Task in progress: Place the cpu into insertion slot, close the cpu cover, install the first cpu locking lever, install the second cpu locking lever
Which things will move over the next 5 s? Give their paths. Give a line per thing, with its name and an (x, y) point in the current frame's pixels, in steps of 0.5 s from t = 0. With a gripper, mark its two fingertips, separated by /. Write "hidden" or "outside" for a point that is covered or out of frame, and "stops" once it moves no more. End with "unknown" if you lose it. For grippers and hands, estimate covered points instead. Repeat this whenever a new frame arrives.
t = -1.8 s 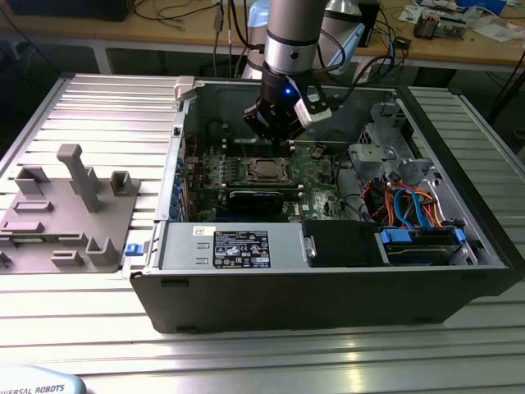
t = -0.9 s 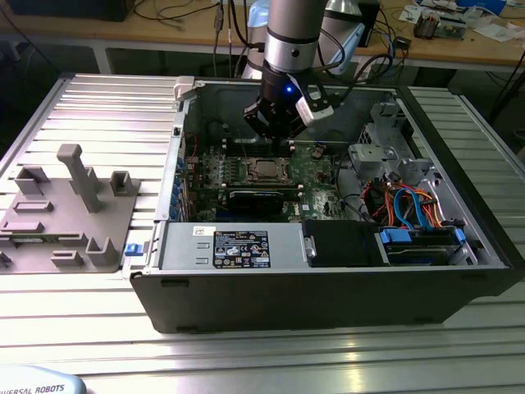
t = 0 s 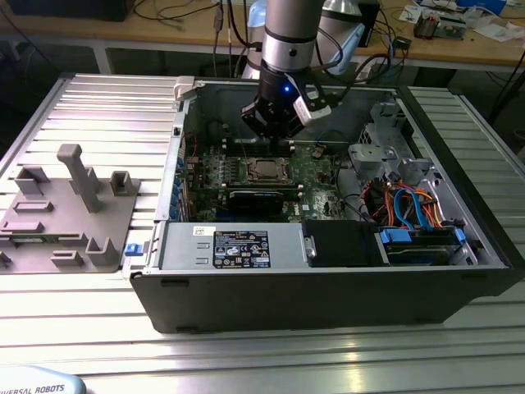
black robot gripper: (272, 152)/(276, 152) (267, 152)/(271, 152) (263, 152)/(267, 152) (259, 152)/(263, 152) (256, 151)/(260, 151) (252, 150)/(256, 150) (245, 148)/(249, 148) (239, 147)/(243, 147) (232, 144)/(236, 144) stops

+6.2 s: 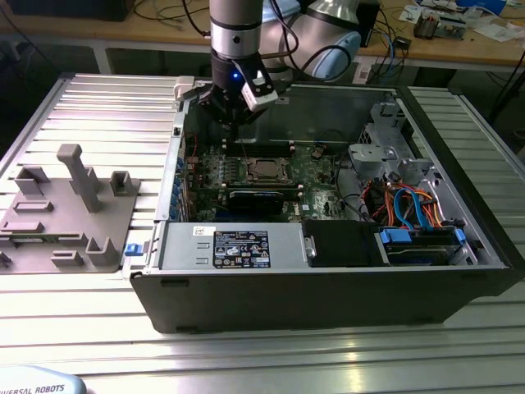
first metal CPU locking lever: (244, 149) (245, 149) (246, 149) (252, 150) (259, 150) stops
black robot gripper: (232, 140)/(236, 140) (235, 140)/(239, 140) (238, 140)/(242, 140) (241, 140)/(245, 140) (244, 140)/(248, 140) (247, 141)/(251, 141) (250, 143)/(254, 143) (253, 145)/(257, 145) (253, 146)/(257, 146) stops

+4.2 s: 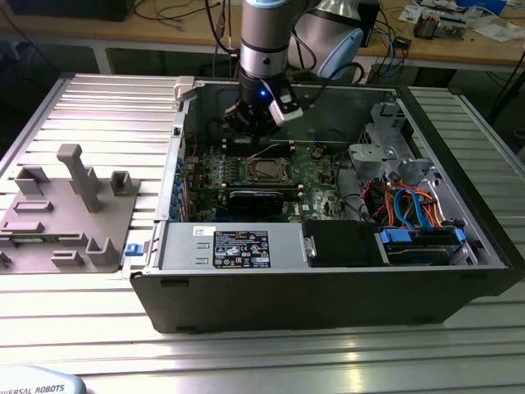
black robot gripper: (253, 147)/(258, 147) (255, 148)/(259, 148) (256, 150)/(260, 150) (258, 153)/(262, 153) (261, 154)/(265, 154) (263, 155)/(267, 155) (265, 156)/(269, 156) (267, 158)/(272, 158) stops

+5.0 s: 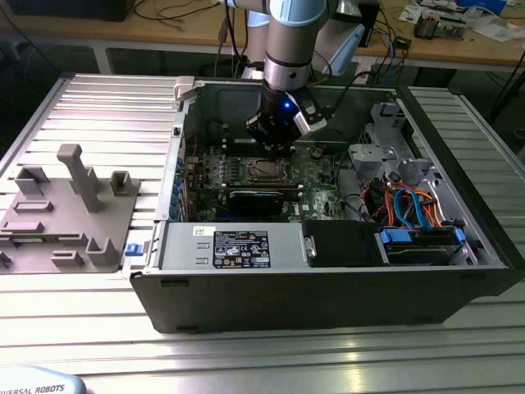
black robot gripper: (271, 160)/(275, 160) (272, 160)/(276, 160) (273, 160)/(277, 160) (274, 160)/(278, 160) (274, 158)/(278, 158) (275, 163)/(279, 163) (276, 167)/(280, 167) (277, 171)/(281, 171) (277, 175)/(281, 175) (277, 173)/(281, 173) (277, 169)/(281, 169)

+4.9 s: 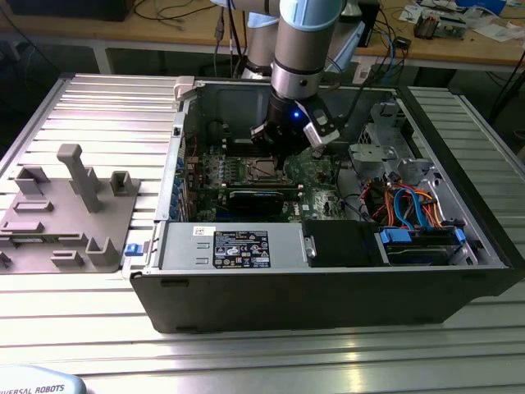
black robot gripper: (277, 170)/(281, 170) (277, 166)/(281, 166) (277, 162)/(281, 162) (278, 160)/(282, 160) (278, 158)/(282, 158) (278, 158)/(282, 158) (278, 160)/(283, 160) (279, 163)/(283, 163) (278, 167)/(282, 167) (277, 171)/(281, 171) (276, 176)/(280, 176)

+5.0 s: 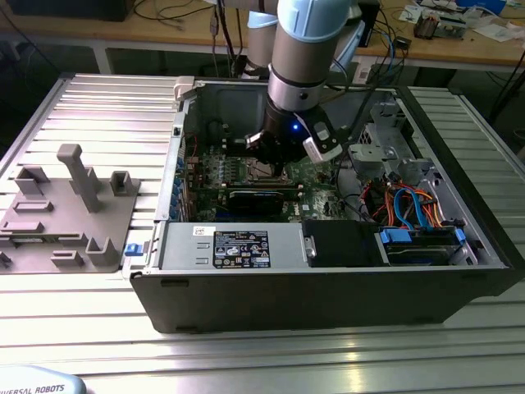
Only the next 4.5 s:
black robot gripper: (276, 176)/(280, 176) (269, 178)/(273, 178) (263, 180)/(267, 180) (256, 182)/(260, 182) (250, 184)/(254, 184) (246, 184)/(250, 184) (244, 184)/(248, 184) (244, 182)/(248, 182) (245, 180)/(249, 180) (251, 180)/(255, 180)

